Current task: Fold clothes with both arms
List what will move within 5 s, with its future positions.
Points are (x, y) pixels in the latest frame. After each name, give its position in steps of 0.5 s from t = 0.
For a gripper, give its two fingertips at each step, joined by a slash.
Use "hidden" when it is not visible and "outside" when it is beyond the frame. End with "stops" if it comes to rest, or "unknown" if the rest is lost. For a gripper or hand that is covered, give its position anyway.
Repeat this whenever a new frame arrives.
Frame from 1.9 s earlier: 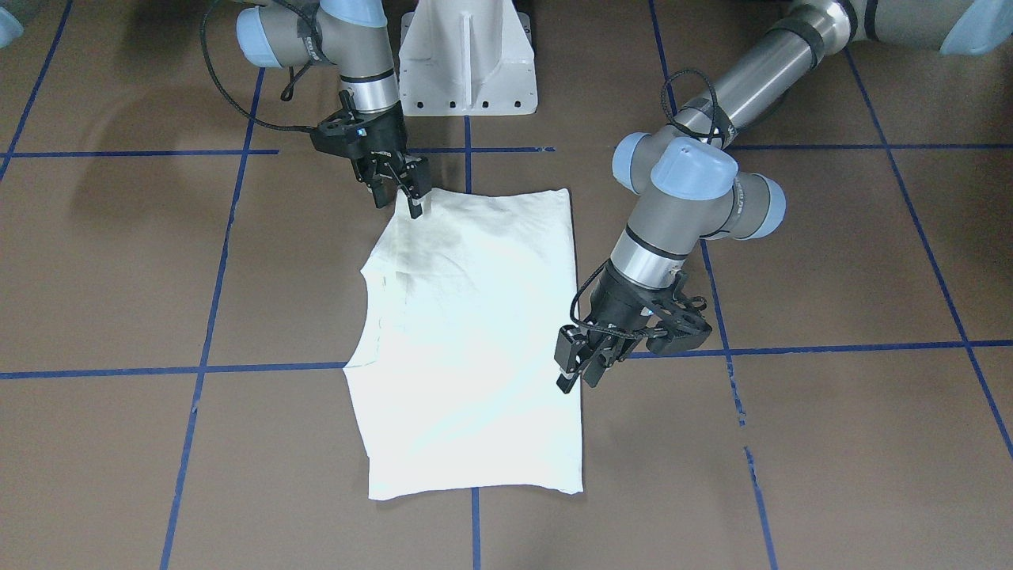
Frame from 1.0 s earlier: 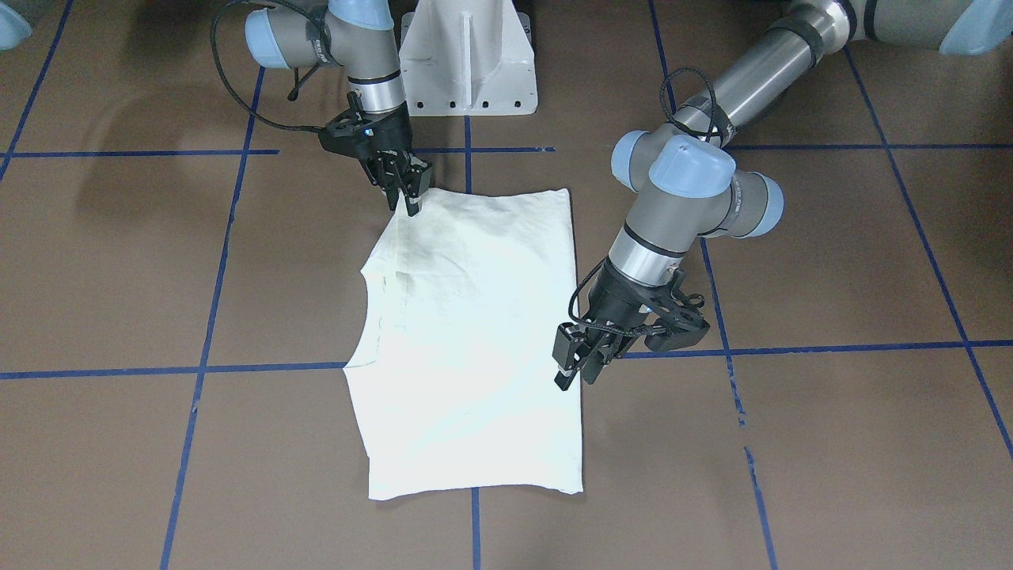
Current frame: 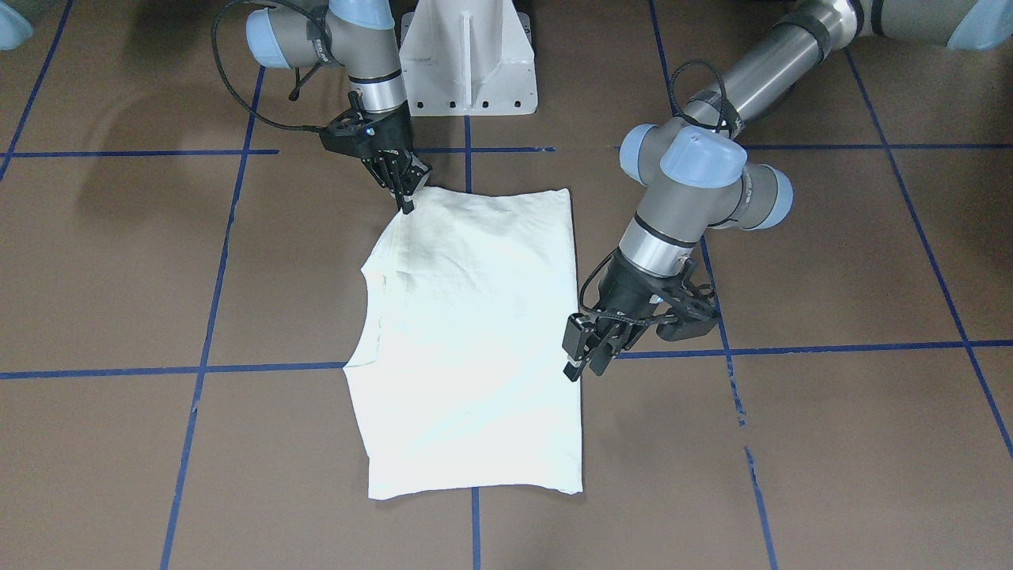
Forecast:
white t-shirt: (472, 345) (469, 338) (467, 334) (467, 334) (467, 332) (466, 326) (465, 320) (465, 314) (467, 320) (471, 334) (471, 340)
robot's left gripper: (593, 372)/(569, 377) (604, 264)/(585, 266) (585, 201)/(565, 204) (566, 191)/(546, 196) (567, 195)/(549, 200) (553, 190)/(552, 190) (534, 135)/(534, 135) (539, 178)/(538, 178) (571, 277)/(570, 277) (573, 340)/(572, 340) (574, 369)/(572, 370)
robot's right gripper: (407, 214)/(405, 214) (405, 200)/(403, 199) (398, 197)/(397, 197) (399, 197)/(397, 197) (399, 198)/(397, 197) (399, 197)/(397, 197) (386, 167)/(385, 166) (392, 195)/(390, 194) (384, 282)/(383, 281) (384, 340)/(382, 339) (379, 358)/(377, 356)

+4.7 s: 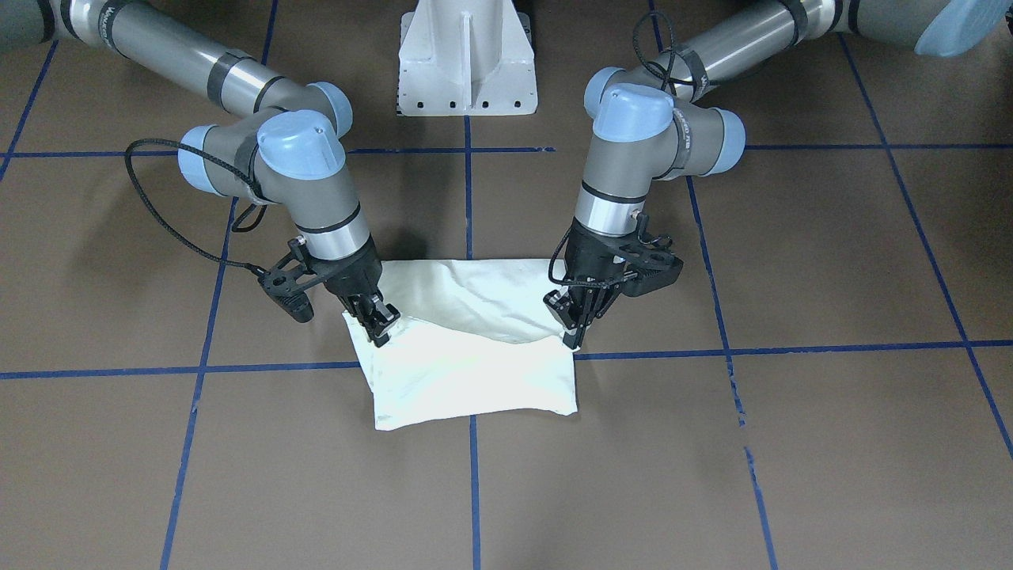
white t-shirt: (472, 339) (471, 341) (470, 344) (470, 344) (470, 344) (468, 345) (461, 349) (454, 353) stops
robot's left gripper: (571, 354)/(571, 354) (582, 372)/(570, 374) (596, 364)/(573, 367) (573, 358)/(568, 359) (546, 363)/(545, 363) (555, 381)/(555, 381) (574, 408)/(574, 408) (622, 441)/(622, 441) (717, 420)/(717, 420) (927, 379)/(926, 379) outside
robot's right gripper: (381, 350)/(380, 349) (378, 359)/(375, 357) (393, 357)/(370, 347) (416, 329)/(371, 314) (408, 335)/(387, 328) (386, 369)/(386, 369) (370, 405)/(370, 405) (314, 440)/(314, 440) (158, 438)/(158, 438) outside outside

